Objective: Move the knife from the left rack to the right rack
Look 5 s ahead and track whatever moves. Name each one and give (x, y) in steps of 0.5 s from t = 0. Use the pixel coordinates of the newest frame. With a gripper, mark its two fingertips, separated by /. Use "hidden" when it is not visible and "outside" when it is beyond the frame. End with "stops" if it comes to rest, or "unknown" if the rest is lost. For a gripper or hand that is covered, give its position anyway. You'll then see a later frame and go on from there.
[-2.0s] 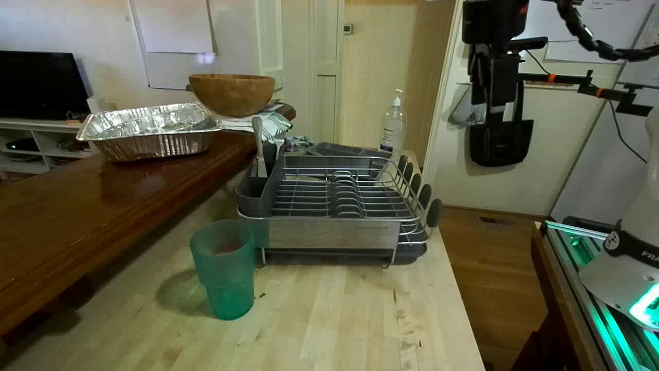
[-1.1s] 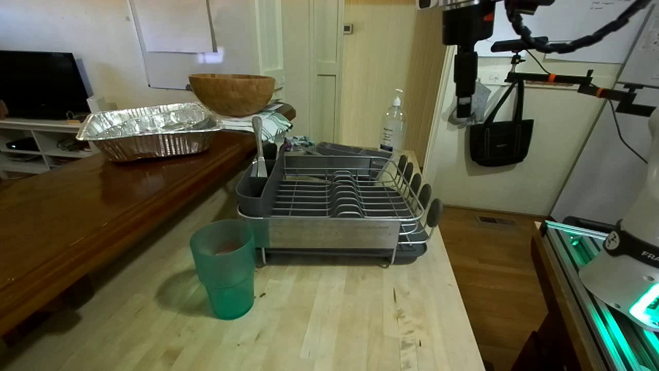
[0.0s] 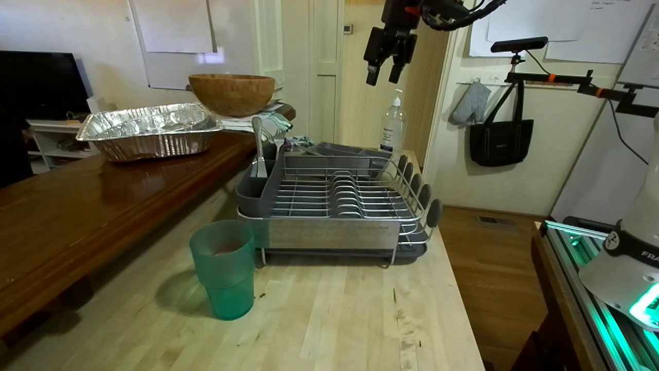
silver table knife: (261, 158) (261, 158) (261, 158) (261, 158) (261, 158) (261, 158) (261, 158) (260, 154) (257, 131) (259, 89) (308, 71)
gripper: (392, 82)/(372, 85) (383, 82)/(362, 84) (339, 102)/(315, 101) (317, 109)/(292, 107) (307, 109)/(282, 107) (278, 122)/(252, 119) (264, 129)/(249, 128) (254, 122)/(251, 121) (246, 89)/(243, 88) (253, 40)/(251, 39) (301, 29)/(299, 29)

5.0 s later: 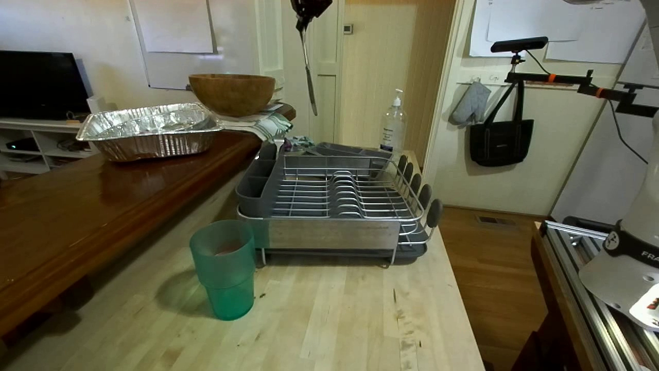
silver table knife: (308, 71) (350, 90) (371, 125) (375, 145) (386, 140) (383, 140) (379, 143) (374, 140) (365, 134) (357, 129) (360, 134)
gripper: (301, 29)/(299, 29) (340, 56)/(338, 57) (353, 100)/(352, 101) (354, 123)/(352, 124) (362, 119)/(361, 120) (360, 120)/(359, 121) (358, 123)/(357, 124) (357, 118)/(355, 119) (347, 105)/(345, 106) (340, 101)/(339, 102) (345, 108)/(343, 109)

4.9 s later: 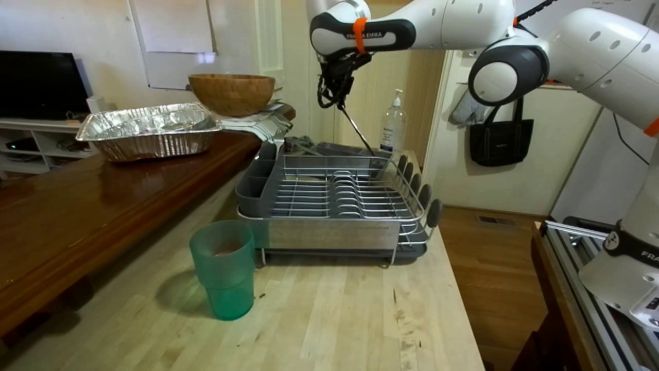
silver table knife: (359, 133) (362, 139) (364, 145) (366, 148) (366, 148) (366, 148) (366, 148) (363, 142) (356, 128) (352, 121) (349, 114)
gripper: (343, 107)/(341, 108) (352, 115)/(344, 121) (359, 111)/(341, 124) (371, 108)/(351, 122) (380, 120)/(364, 135) (384, 129)/(372, 145) (387, 139)/(380, 150) (383, 143)/(382, 145) (372, 125)/(372, 125) (368, 117)/(368, 118) (368, 111)/(367, 112)

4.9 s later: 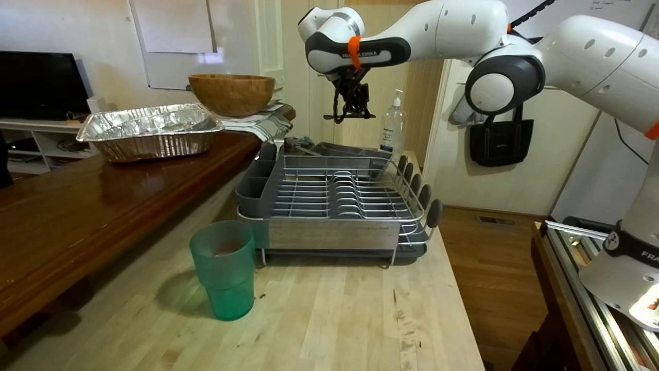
silver table knife: (349, 116) (347, 107) (343, 113) (331, 121) (318, 130) (318, 137) (314, 140) (312, 143) (317, 143) stops
gripper: (369, 116)/(368, 116) (367, 106)/(367, 106) (362, 112)/(362, 113) (355, 117)/(355, 118) (341, 131)/(340, 132) (343, 137)/(343, 138) (327, 145)/(326, 146) (325, 148)/(325, 148) (339, 147)/(338, 147) (343, 143)/(343, 144) (337, 145)/(337, 145)

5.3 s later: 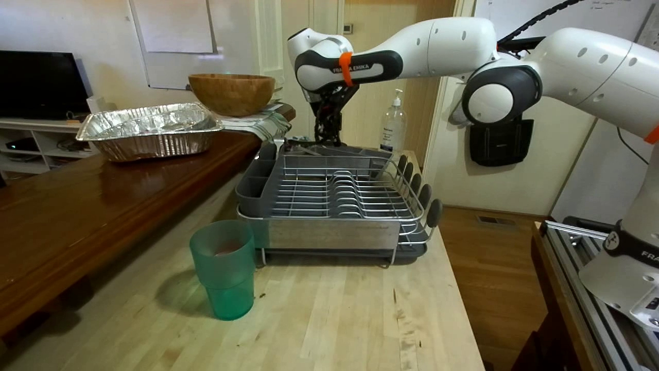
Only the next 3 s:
silver table knife: (316, 143) (336, 145) (344, 139) (339, 138) (335, 140) (341, 142) (336, 149)
gripper: (339, 145)/(339, 145) (359, 146)/(359, 147) (368, 137)/(368, 137) (360, 137)/(360, 138) (353, 139)/(353, 139) (362, 139)/(362, 140) (368, 136)/(366, 144)

